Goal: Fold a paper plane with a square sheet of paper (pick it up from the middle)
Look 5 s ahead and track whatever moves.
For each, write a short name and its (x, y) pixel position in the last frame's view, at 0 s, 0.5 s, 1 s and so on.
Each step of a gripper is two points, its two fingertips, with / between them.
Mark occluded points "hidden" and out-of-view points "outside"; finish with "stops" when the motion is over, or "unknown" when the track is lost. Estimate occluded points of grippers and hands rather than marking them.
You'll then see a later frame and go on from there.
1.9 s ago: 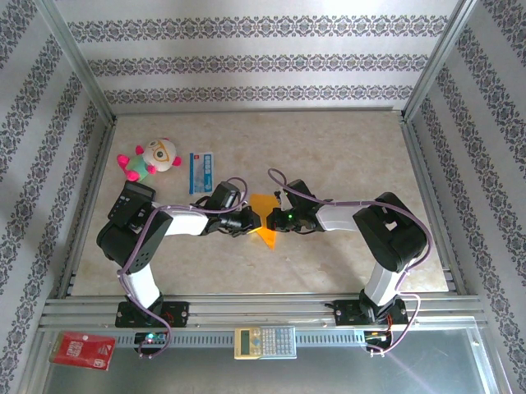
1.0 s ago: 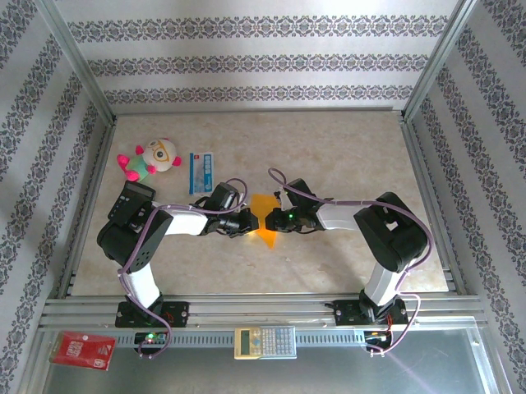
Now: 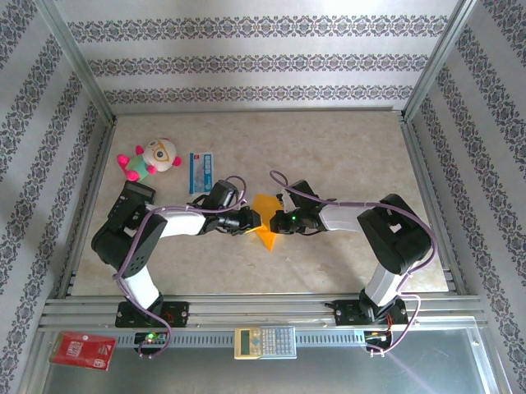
robot's left gripper: (258, 227)/(262, 225) (268, 241)/(269, 240) (268, 242)/(271, 241) (271, 247)/(273, 246) (271, 247)/(274, 246) (272, 247)/(273, 247) (271, 241)/(274, 239) (268, 230)/(270, 229) (267, 233)/(269, 232) (267, 240)/(270, 239) (267, 240)/(270, 239)

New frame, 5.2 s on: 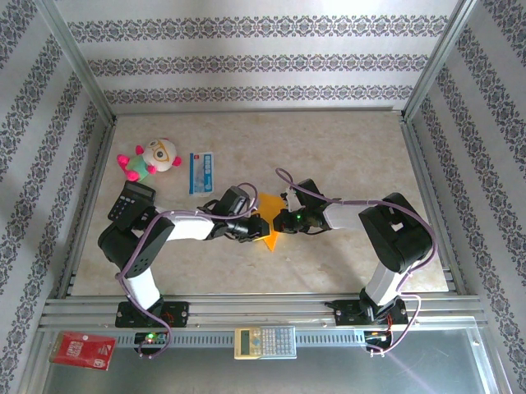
robot's left gripper: (267, 235)/(270, 234) (267, 234)/(270, 233) (264, 224)/(268, 223) (265, 228)/(269, 227) (265, 230)/(267, 229) stops
robot's right gripper: (274, 228)/(274, 228) (274, 228)/(274, 228) (274, 228)/(274, 228) (274, 228)/(274, 228) (274, 228)/(274, 228) (277, 222)/(279, 222) (263, 243)/(263, 243) (265, 246)/(265, 246) (270, 253)/(270, 253) (266, 245)/(266, 245) (271, 243)/(271, 243)

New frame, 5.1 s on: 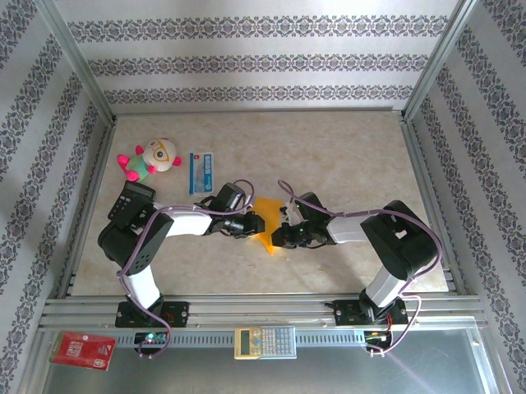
robot's left gripper: (261, 232)/(265, 231) (261, 230)/(265, 228) (263, 231)/(265, 230) (263, 231)/(265, 230) (263, 231)/(266, 229) (264, 235)/(266, 234) (261, 232)/(264, 230) (258, 223)/(260, 221) (244, 212)/(249, 209) (243, 225)/(251, 222) (251, 227)/(260, 223)
robot's right gripper: (271, 243)/(271, 243) (271, 244)/(271, 244) (271, 241)/(271, 241) (265, 248)/(266, 248) (266, 249)/(266, 249) (267, 249)/(267, 249) (267, 249)/(267, 249) (267, 249)/(267, 249) (269, 249)/(269, 249) (282, 233)/(283, 233) (283, 234)/(283, 234)

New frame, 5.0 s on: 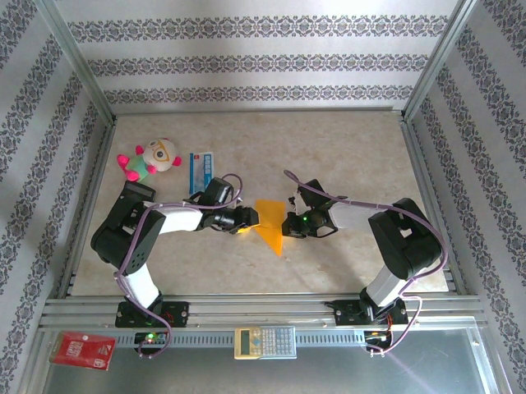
orange folded paper: (270, 222) (270, 222) (270, 222) (270, 222) (270, 222) (271, 222) (265, 223) (261, 222) stops
robot's right gripper: (283, 234)/(283, 234) (283, 234)/(283, 234) (283, 234)/(283, 234) (283, 234)/(283, 234) (283, 234)/(283, 234) (282, 231)/(284, 231) (269, 225)/(276, 223) (255, 240)/(265, 236) (261, 242)/(269, 238) stops

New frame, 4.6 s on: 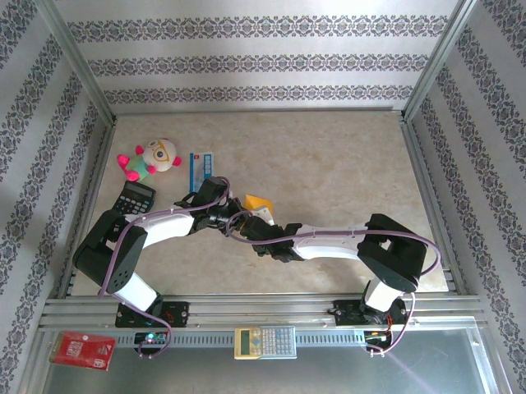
robot's left gripper: (252, 221)/(252, 221) (252, 223)/(252, 223) (247, 227)/(252, 221) (235, 219)/(242, 214) (245, 230)/(248, 228) (251, 228)/(253, 227) stops
robot's right gripper: (261, 238)/(267, 235) (264, 239)/(267, 237) (271, 234)/(271, 234) (271, 234)/(271, 233) (268, 238)/(268, 238) stops

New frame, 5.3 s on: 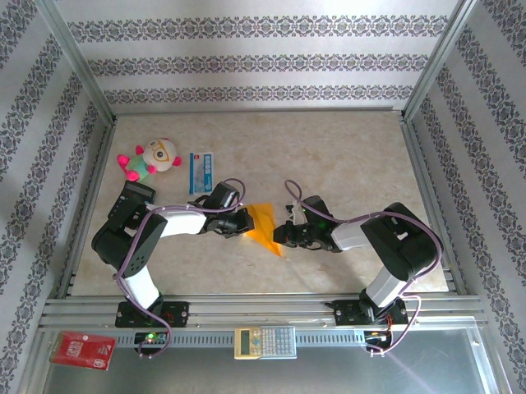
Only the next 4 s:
robot's left gripper: (252, 229)/(254, 228) (247, 228)/(252, 226) (256, 224)/(258, 224) (262, 219)/(265, 218) (266, 220)/(269, 219) (267, 221)/(270, 220) (265, 222)/(268, 220) (262, 222)/(265, 221) (265, 216)/(268, 214)

